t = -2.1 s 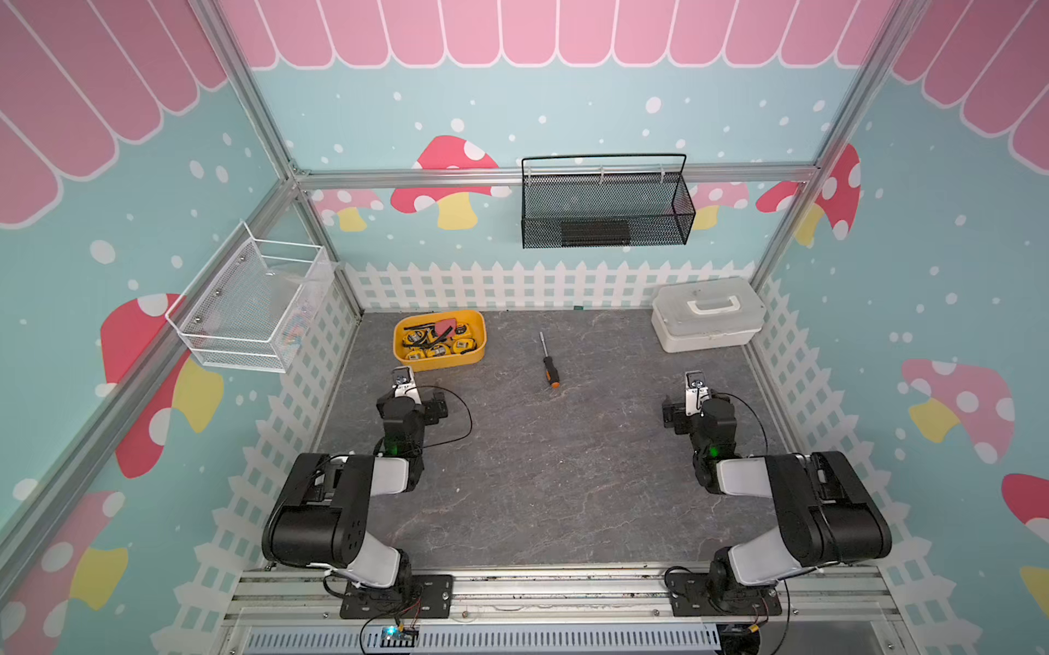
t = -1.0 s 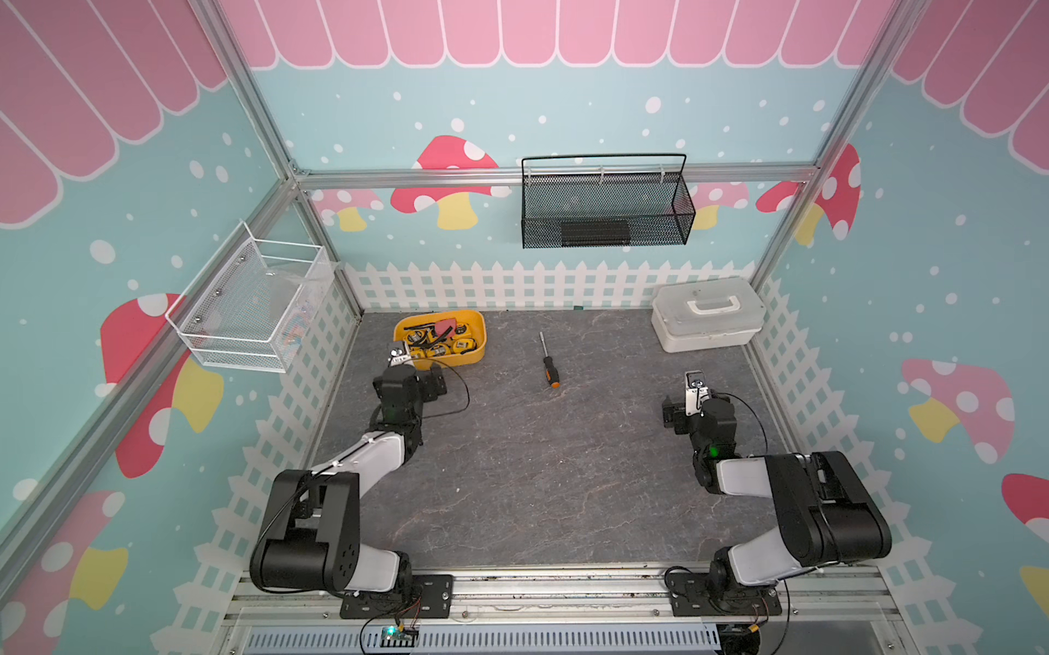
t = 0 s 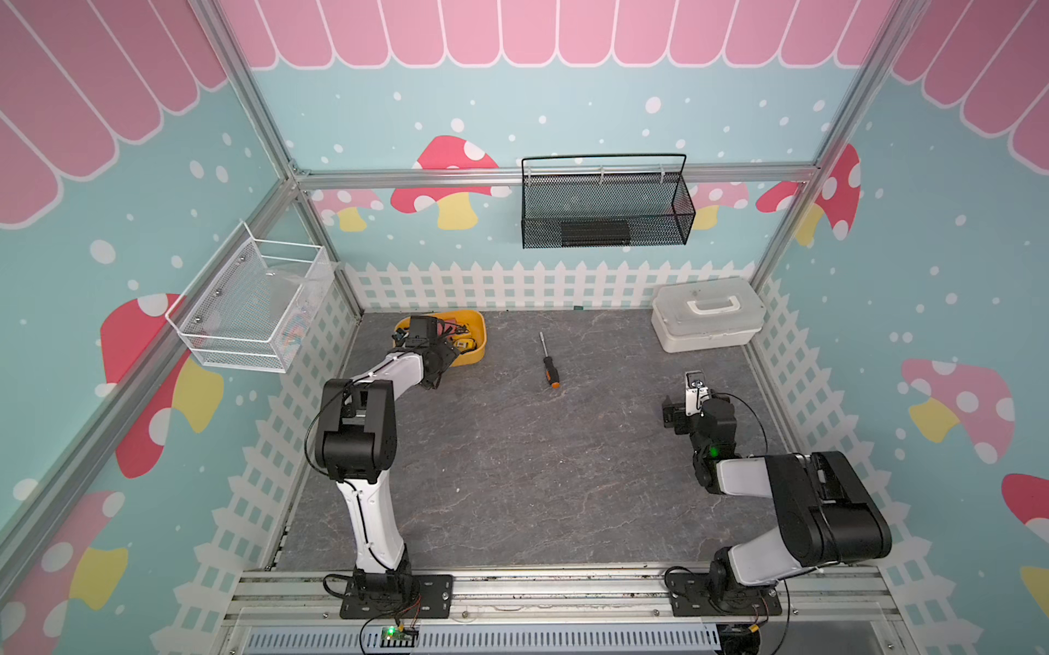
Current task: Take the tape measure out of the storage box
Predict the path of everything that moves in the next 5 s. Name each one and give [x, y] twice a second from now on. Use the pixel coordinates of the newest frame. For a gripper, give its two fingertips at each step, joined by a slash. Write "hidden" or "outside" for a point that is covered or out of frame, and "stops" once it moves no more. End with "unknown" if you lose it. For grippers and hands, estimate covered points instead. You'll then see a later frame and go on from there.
yellow storage box: [439, 339] [441, 339] [461, 354] [490, 385] [523, 419] [537, 433] stops
pink tape measure: [444, 327] [448, 327] [469, 342] [502, 377] [541, 421] [558, 440] stops
yellow tape measure with strap: [438, 349] [439, 349] [454, 359] [479, 390] [513, 421] [527, 435] stops
yellow and black tape measure: hidden hidden [461, 346] [495, 377] [537, 418] [555, 435] [557, 437] [557, 437] hidden hidden hidden
robot's left gripper: [431, 374]/[450, 351] [441, 364]/[449, 354] [440, 375]/[445, 370] [459, 405]/[464, 403] [492, 437]/[496, 436] [504, 457]/[515, 459] [504, 437]/[525, 439] [482, 404]/[506, 400] [465, 407]/[489, 401] [462, 410]/[487, 403] [459, 413]/[483, 404]
robot's right gripper: [669, 397]/[710, 393] [669, 397]/[710, 393] [669, 397]/[710, 393] [669, 397]/[710, 393] [669, 397]/[710, 393] [669, 397]/[710, 393] [669, 397]/[709, 393] [611, 373]/[641, 353] [554, 435]/[567, 403] [553, 450]/[559, 417] [554, 454]/[558, 422]

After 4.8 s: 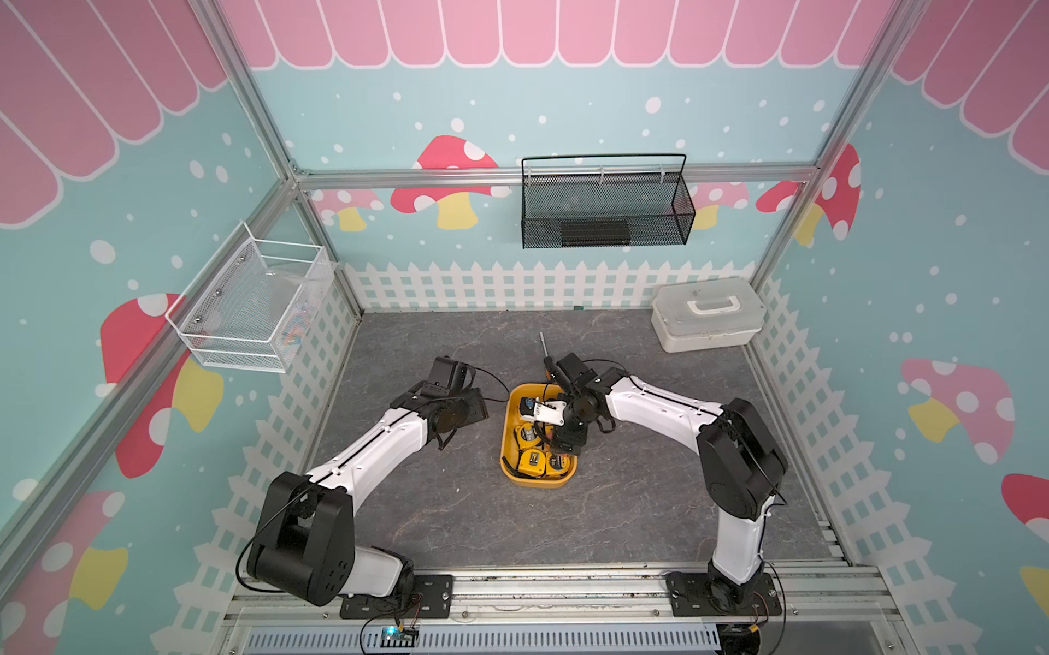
pink tape measure: [561, 442] [559, 441] [555, 428] [550, 409] [548, 398] [547, 395] [547, 395] [546, 395] [532, 393] [483, 376] [462, 388]
robot's left gripper: [460, 414]/[484, 405] [459, 413]/[484, 404] [461, 413]/[486, 404] [485, 391]/[505, 381] [521, 394]/[529, 383] [536, 401]/[544, 391] [548, 405]/[554, 397] [550, 404]/[553, 400] [533, 398]/[536, 394] [471, 367]/[475, 363] [460, 393]/[463, 387]
robot's right gripper: [554, 451]/[559, 418] [556, 454]/[559, 427] [556, 437]/[560, 413] [551, 425]/[556, 402] [544, 414]/[550, 392] [546, 412]/[553, 391] [546, 412]/[553, 391] [545, 414]/[553, 391] [556, 409]/[569, 376] [572, 401]/[588, 370] [571, 403]/[588, 373]

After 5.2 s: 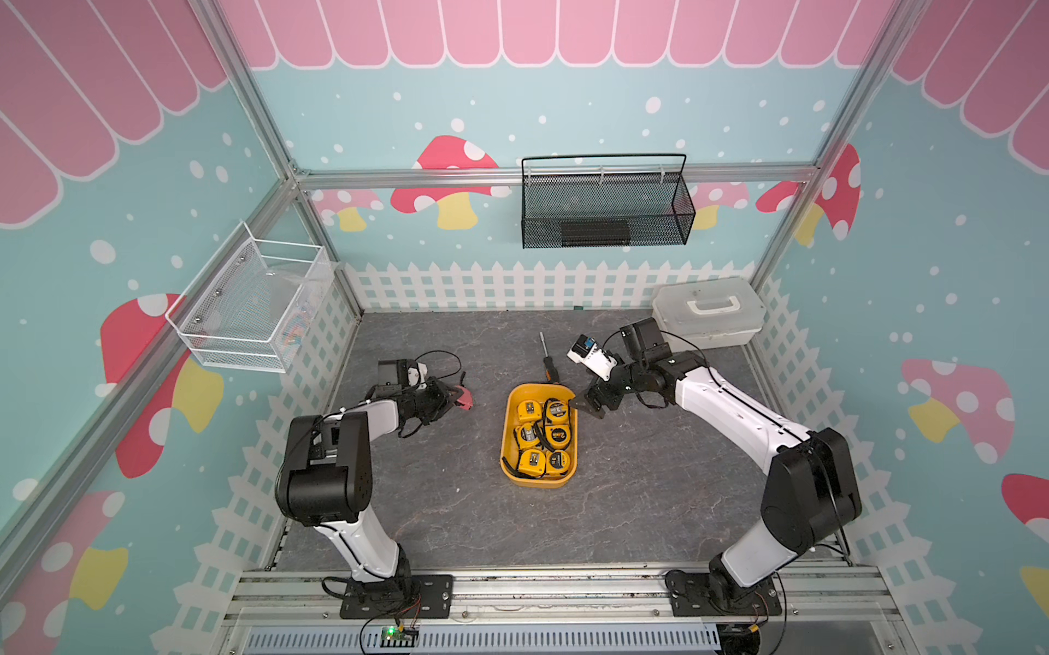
robot's left gripper: [458, 398]/[462, 393] [453, 406]/[460, 397] [438, 412]/[452, 396] [422, 405]/[440, 388] [471, 414]/[498, 414] [518, 418]/[540, 437] [518, 426]/[538, 449] [522, 423]/[538, 447] [524, 426]/[538, 446] [523, 419]/[538, 439] [522, 405]/[538, 425]

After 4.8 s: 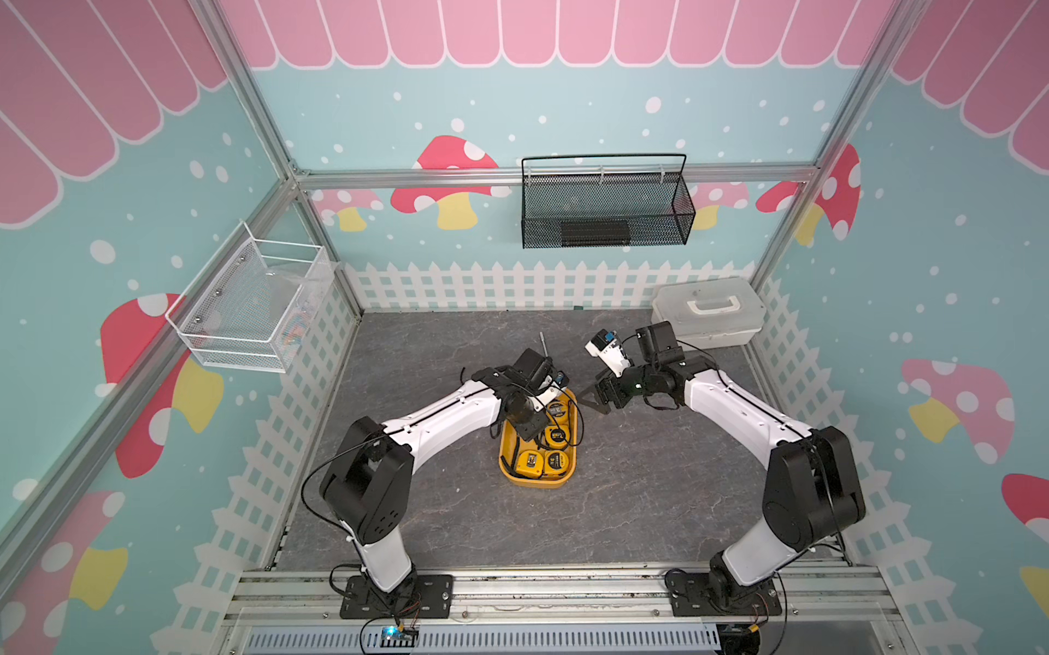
yellow tape measure with strap: hidden hidden hidden hidden hidden hidden hidden hidden [549, 398] [579, 376] [633, 386]
robot's left gripper: [523, 408]/[539, 428] [524, 396]/[542, 415] [530, 389]/[549, 407] [539, 384]/[558, 402] [543, 384]/[561, 402] [544, 387]/[562, 405] [544, 389]/[562, 407] [539, 393]/[558, 413] [531, 393]/[554, 417] [512, 385]/[537, 408] [512, 390]/[537, 413]
robot's right gripper: [578, 398]/[597, 380] [570, 378]/[585, 374] [564, 375]/[573, 378] [554, 382]/[561, 385] [550, 386]/[555, 389] [548, 390]/[553, 393] [548, 393]/[552, 395] [546, 396]/[550, 398] [550, 390]/[553, 392] [579, 370]/[582, 372] [647, 372]/[651, 375]

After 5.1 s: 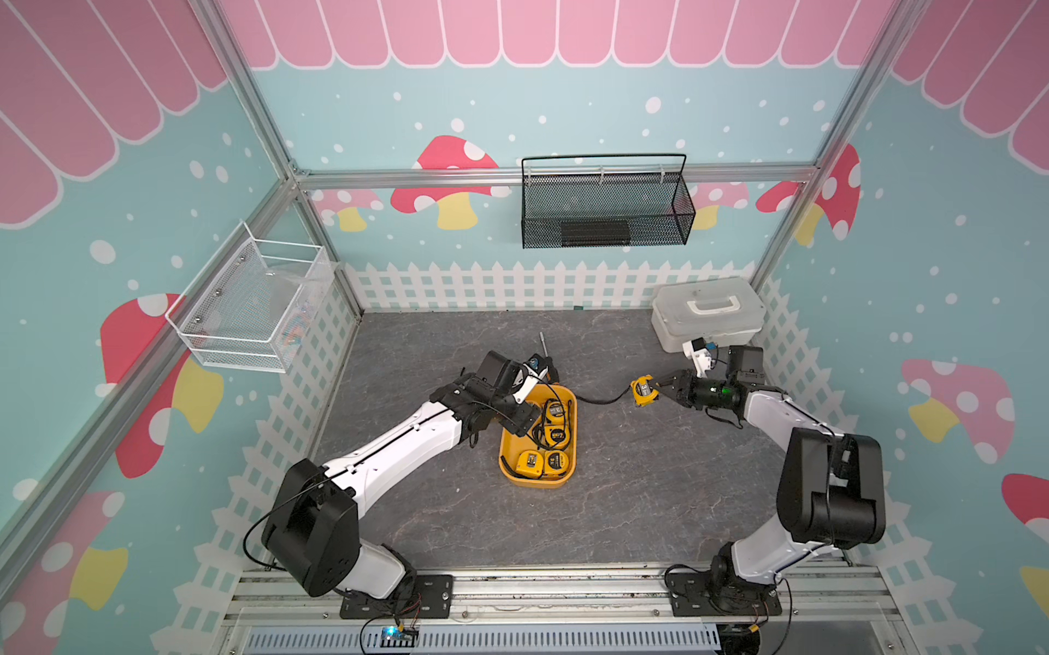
yellow tape measure with strap: [644, 390] [652, 408] [656, 416] stops
robot's left gripper: [512, 392]/[537, 414] [514, 393]/[539, 414] [516, 395]/[540, 416] [518, 398]/[543, 419] [520, 401]/[544, 422] [524, 411]/[548, 431] [539, 420]/[562, 441] [545, 421]/[566, 441] [549, 426]/[566, 444] [550, 430]/[567, 447] [544, 428]/[558, 443]
robot's right gripper: [650, 382]/[655, 386] [659, 401]/[664, 405] [662, 409]/[666, 414] [662, 412]/[669, 420] [663, 410]/[678, 423] [662, 408]/[685, 421] [656, 411]/[680, 423] stops

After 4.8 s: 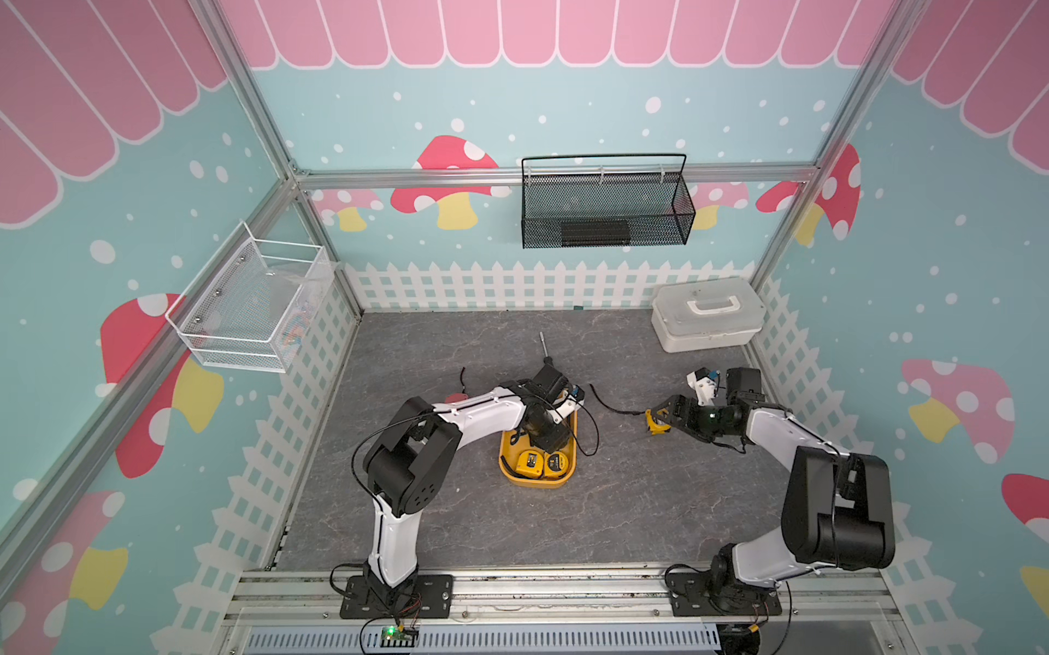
yellow and black tape measure: hidden hidden hidden hidden hidden hidden hidden [554, 401] [552, 397] [557, 376] [607, 364]
robot's left gripper: [549, 429]/[563, 445] [542, 420]/[556, 435] [540, 398]/[556, 413] [547, 391]/[564, 405] [550, 390]/[567, 405] [551, 391]/[568, 405] [549, 388]/[570, 406] [538, 400]/[561, 420] [510, 396]/[537, 411] stops
robot's right gripper: [652, 412]/[675, 425] [651, 412]/[673, 424] [610, 393]/[624, 397] [571, 393]/[581, 397] [556, 390]/[562, 394] [555, 391]/[558, 393] [555, 391]/[557, 393] [555, 393]/[558, 395] [553, 387]/[556, 389] [555, 366]/[558, 368] [611, 354]/[614, 357]

